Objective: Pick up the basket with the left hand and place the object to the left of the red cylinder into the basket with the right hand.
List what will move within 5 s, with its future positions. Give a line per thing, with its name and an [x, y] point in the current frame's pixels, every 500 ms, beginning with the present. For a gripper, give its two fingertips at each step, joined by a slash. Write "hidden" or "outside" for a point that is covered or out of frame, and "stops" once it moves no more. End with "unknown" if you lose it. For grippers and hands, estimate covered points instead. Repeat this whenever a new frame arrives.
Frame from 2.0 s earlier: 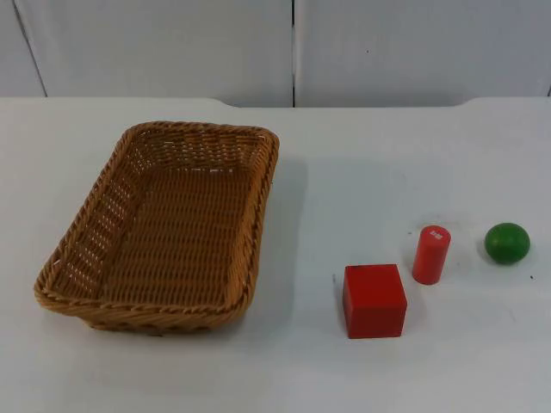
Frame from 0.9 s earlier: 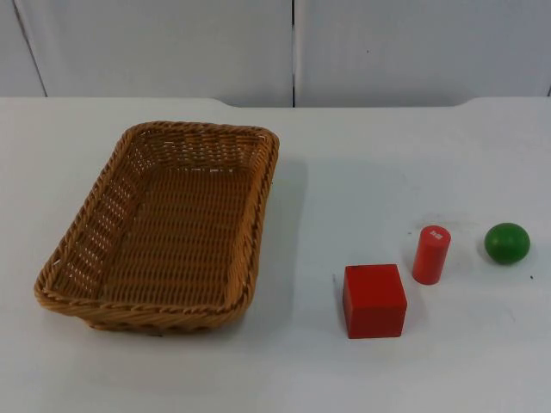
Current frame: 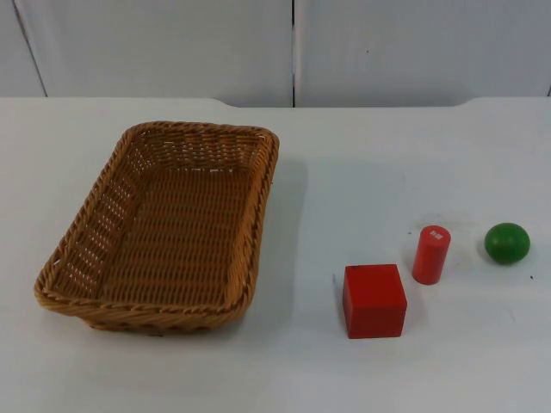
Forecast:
robot's left gripper: outside outside outside outside outside outside outside outside outside [12, 73]/[99, 69] [18, 120]/[97, 111]

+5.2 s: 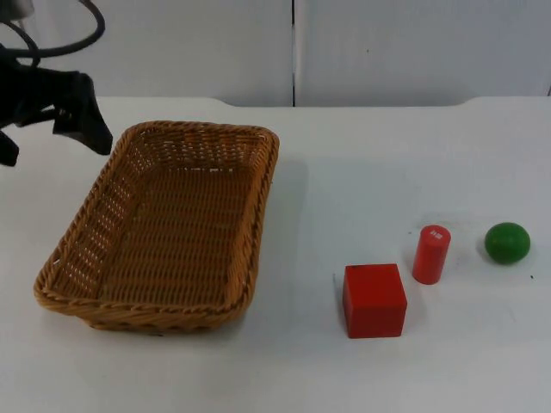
brown wicker basket: [162, 229] [162, 229] [162, 229] [162, 229] [162, 229] [162, 229] [161, 230] [157, 221] [146, 167] [136, 112] [116, 169]
robot's left gripper: [25, 158]/[101, 149] [56, 191]/[124, 182] [75, 199]/[138, 190] [82, 227]/[143, 218] [82, 233]/[143, 224] [88, 236]/[137, 229] [112, 233]/[119, 231] [116, 235]/[123, 232] [107, 167]/[116, 163] [71, 106]/[81, 101] [15, 174]/[27, 168]

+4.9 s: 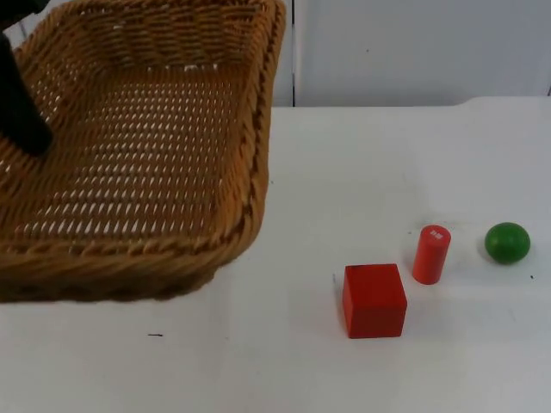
brown wicker basket: [122, 150] [106, 195] [102, 205] stops
robot's left gripper: [30, 157]/[41, 152] outside stops
robot's right gripper: outside outside outside outside outside outside outside outside outside [504, 127]/[549, 78] [432, 226]/[446, 160]

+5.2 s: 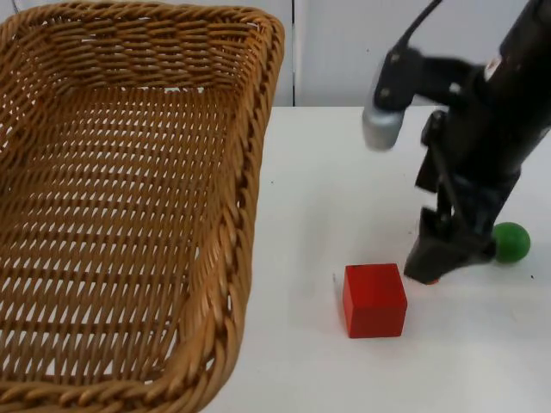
red cube: [375, 301] [375, 301] [375, 301] [375, 301] [375, 301] [375, 303] [382, 291] [410, 238] [439, 161] [462, 72] [379, 29]
robot's right gripper: [419, 266]/[426, 199] [396, 288]/[396, 219] [379, 295]/[374, 223] [370, 338]/[363, 269] [375, 358]/[370, 290] [369, 336]/[368, 299] [370, 323]/[369, 286] [402, 277]/[397, 239] [441, 197]/[434, 153] [462, 111]/[457, 62] [419, 40]/outside

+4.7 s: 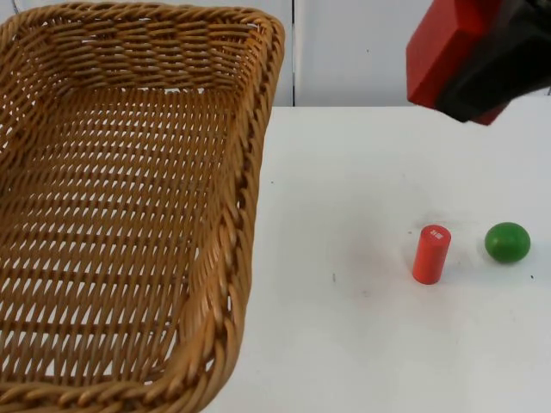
brown wicker basket: [102, 205] [102, 205] [102, 205] [102, 205] [102, 209] [102, 211] [102, 211] [102, 211] [98, 215] [96, 217] [108, 221]
red cube: [467, 53] [335, 17] [237, 26] [169, 76] [134, 103] [124, 108] [123, 108] [122, 108] [120, 112] [119, 114] [135, 125]
robot's right gripper: [458, 98]/[454, 50] outside [155, 30]/outside [131, 98]/[156, 61] [133, 125]/[160, 83] [121, 83]/[165, 26] outside outside outside outside outside

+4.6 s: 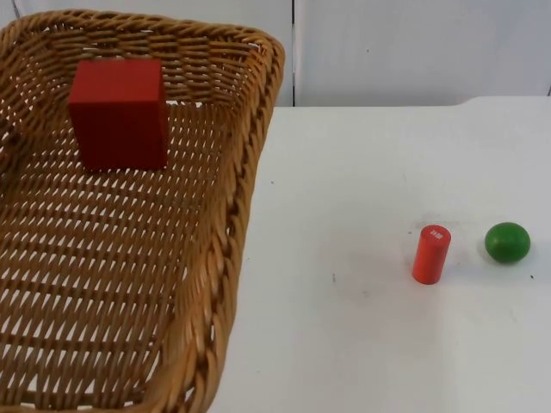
brown wicker basket: [96, 218] [112, 222] [129, 226] [146, 237] [160, 230] [171, 224] [168, 226] [160, 228] stops
red cube: [119, 114] [140, 129] [162, 144] [183, 169] [197, 172] [204, 172] [201, 177] [192, 179] stops
robot's left gripper: outside outside [52, 207]/[62, 204] [88, 247]/[97, 244] [118, 236]/[126, 233] [130, 214]/[137, 211] [116, 228]/[123, 225] [118, 231]/[125, 228] [117, 231]/[130, 226] [101, 202]/[147, 186] [53, 158]/[107, 147]

